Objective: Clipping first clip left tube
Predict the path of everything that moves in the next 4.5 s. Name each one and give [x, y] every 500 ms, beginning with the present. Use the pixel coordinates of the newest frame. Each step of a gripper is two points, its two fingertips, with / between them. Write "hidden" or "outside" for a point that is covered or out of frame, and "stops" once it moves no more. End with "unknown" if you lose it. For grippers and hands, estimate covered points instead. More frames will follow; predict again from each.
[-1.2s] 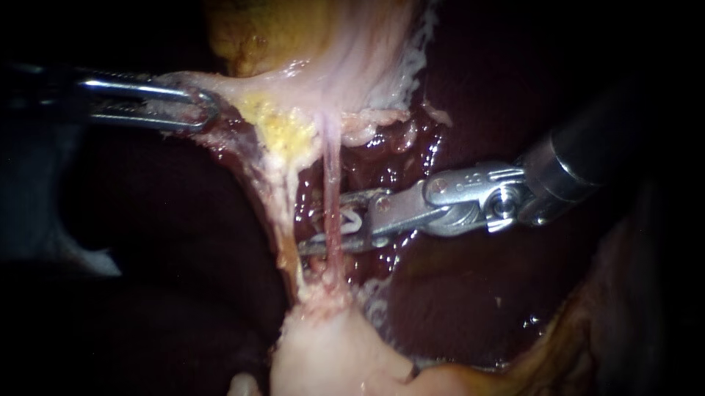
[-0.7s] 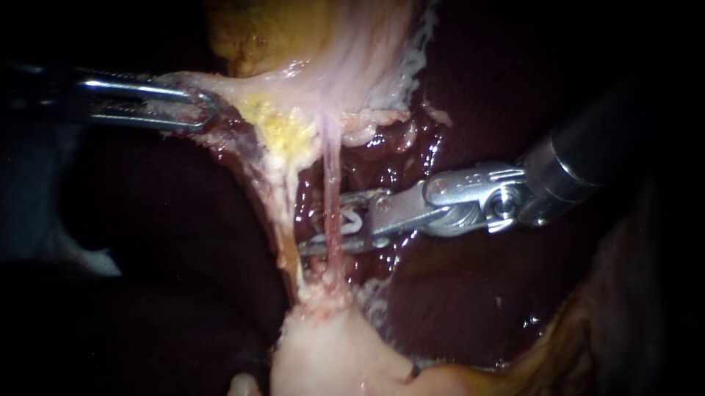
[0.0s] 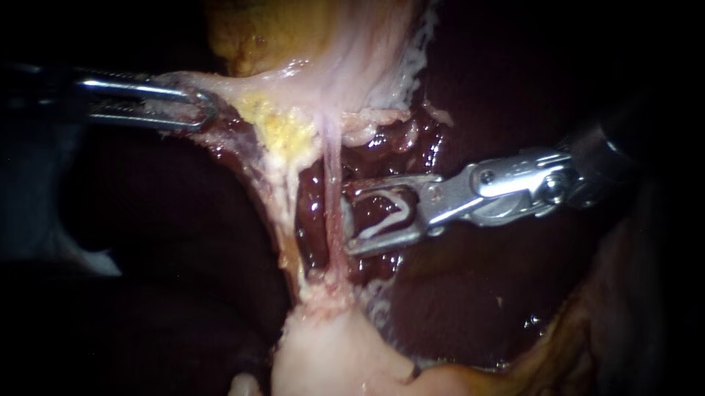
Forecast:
white surgical clip: [380, 213] [403, 228] [381, 259] [361, 251] [339, 252] [310, 275] [283, 296] [256, 317] [255, 304] [254, 294]
thick yellowish duct: [284, 231] [284, 231] [284, 231] [284, 231] [283, 231] [281, 231] [274, 238] [266, 247] [269, 244] [271, 242]
right gripper: [343, 188]/[347, 251] [362, 202]/[367, 268] [339, 231]/[345, 303] [320, 226]/[324, 294] [298, 228]/[302, 294] [268, 252]/[273, 318] [241, 273]/[246, 339] [214, 294]/[219, 361] [216, 293]/[217, 331] [218, 293]/[216, 308]

